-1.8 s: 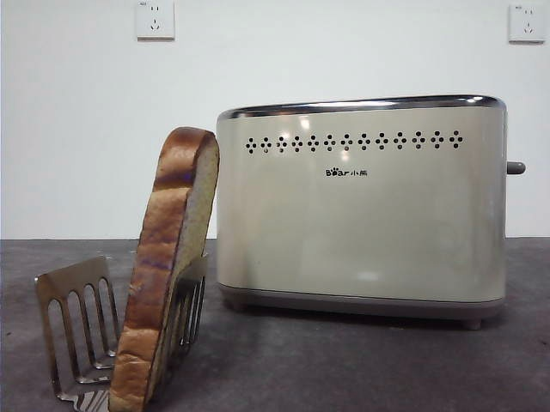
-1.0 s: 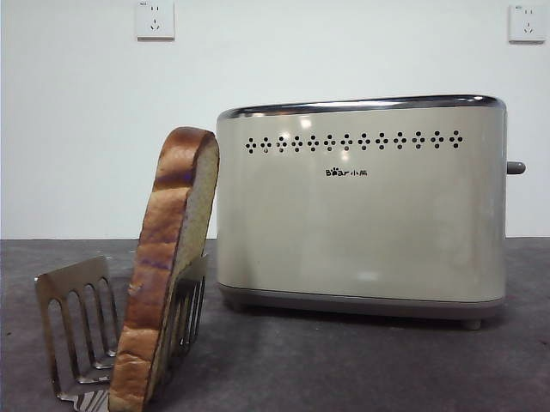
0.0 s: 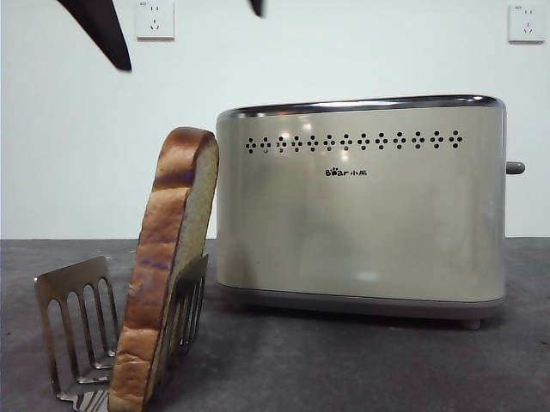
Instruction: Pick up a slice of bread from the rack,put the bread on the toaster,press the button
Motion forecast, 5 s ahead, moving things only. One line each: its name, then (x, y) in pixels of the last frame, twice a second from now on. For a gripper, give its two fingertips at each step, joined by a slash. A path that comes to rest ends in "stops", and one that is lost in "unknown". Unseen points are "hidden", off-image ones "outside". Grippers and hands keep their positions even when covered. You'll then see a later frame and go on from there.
slice of bread: (167, 266) (167, 266) (167, 266) (167, 266) (167, 266) (164, 266) (160, 264) (155, 237) (160, 169) (148, 49) (153, 6)
left gripper: (125, 70)/(260, 15) (133, 97)/(263, 63) (137, 115)/(265, 94) (131, 118)/(261, 102) (129, 141)/(258, 135) (151, 167)/(240, 174) (175, 170)/(204, 178) (173, 152)/(192, 157) (167, 89)/(184, 91) outside outside

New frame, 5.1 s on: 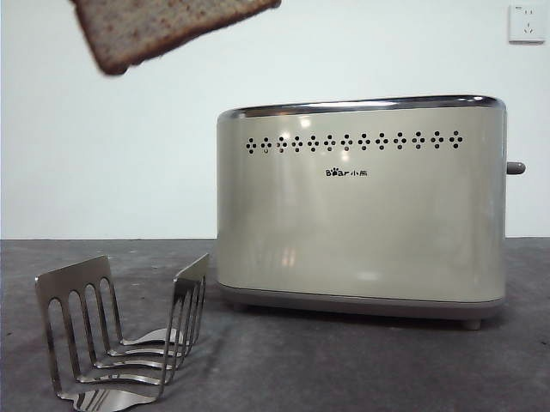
slice of bread: (155, 0) (282, 0) (350, 0) (348, 18) (357, 12) (339, 32) (333, 61) (339, 104) (344, 124) stops
left gripper: outside outside outside outside outside outside (328, 33)/(330, 29) (341, 69)/(343, 68) (351, 89)/(353, 88) (366, 76)/(360, 75) outside

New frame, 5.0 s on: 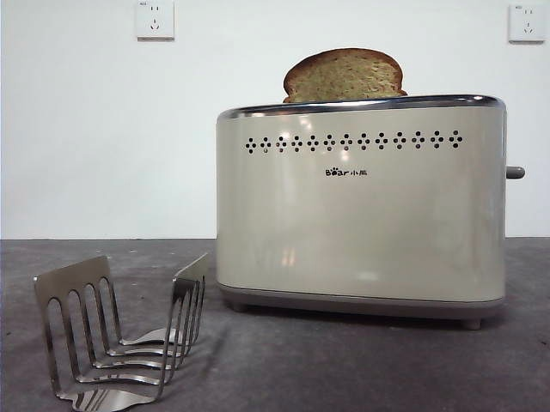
slice of bread: (345, 120) (345, 120) (345, 120) (345, 120) (346, 140) (346, 163) (345, 174) (345, 170) (345, 154) (345, 125) (345, 125)
gray toaster lever: (516, 173) (516, 173) (516, 173) (516, 173) (516, 192) (515, 219) (514, 233) (514, 226) (514, 203) (516, 177) (516, 177)
right gripper: outside outside (534, 131)/(536, 136) (524, 155)/(527, 159) (505, 179)/(508, 184) (506, 206)/(509, 211) (504, 220)/(507, 225) (508, 215)/(510, 220) (516, 197)/(519, 200) (519, 86)/(522, 90) outside

